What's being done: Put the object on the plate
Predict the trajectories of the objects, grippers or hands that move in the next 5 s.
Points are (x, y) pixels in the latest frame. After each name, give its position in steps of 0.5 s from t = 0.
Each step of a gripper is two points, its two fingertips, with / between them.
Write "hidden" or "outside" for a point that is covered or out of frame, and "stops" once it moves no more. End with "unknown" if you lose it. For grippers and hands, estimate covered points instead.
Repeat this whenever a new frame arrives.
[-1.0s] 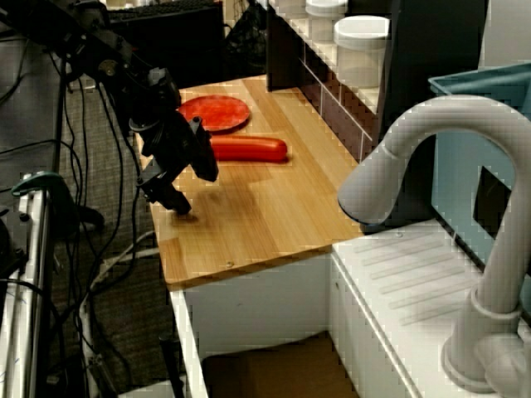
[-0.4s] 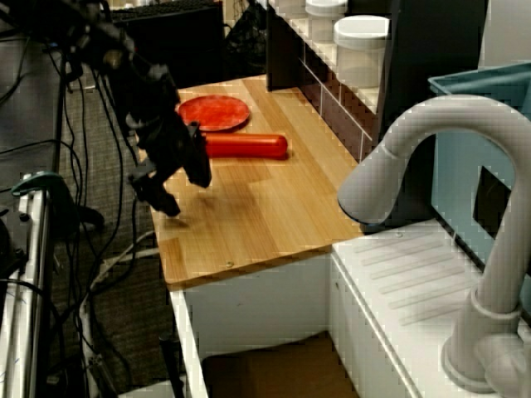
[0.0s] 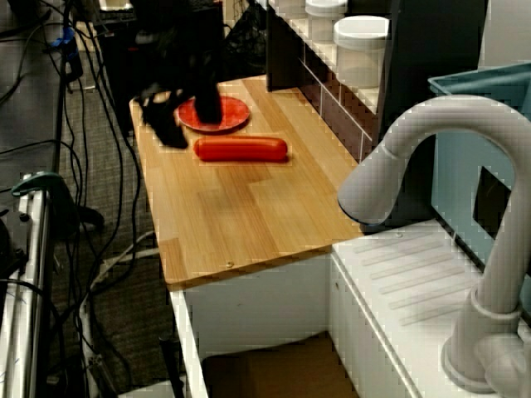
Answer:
red toy sausage: (241, 149) (241, 148) (241, 147) (241, 149) (241, 150) (232, 123) (222, 96) (213, 71) (205, 51) (213, 90) (210, 96)
black robot gripper: (180, 146)/(212, 122) (200, 130)/(220, 108) (219, 114)/(227, 94) (219, 144)/(227, 122) (222, 165)/(228, 147) (213, 139)/(218, 123) (203, 113)/(208, 99) (194, 88)/(199, 76) (188, 70)/(193, 58) (197, 109)/(202, 95) (193, 113)/(198, 99)

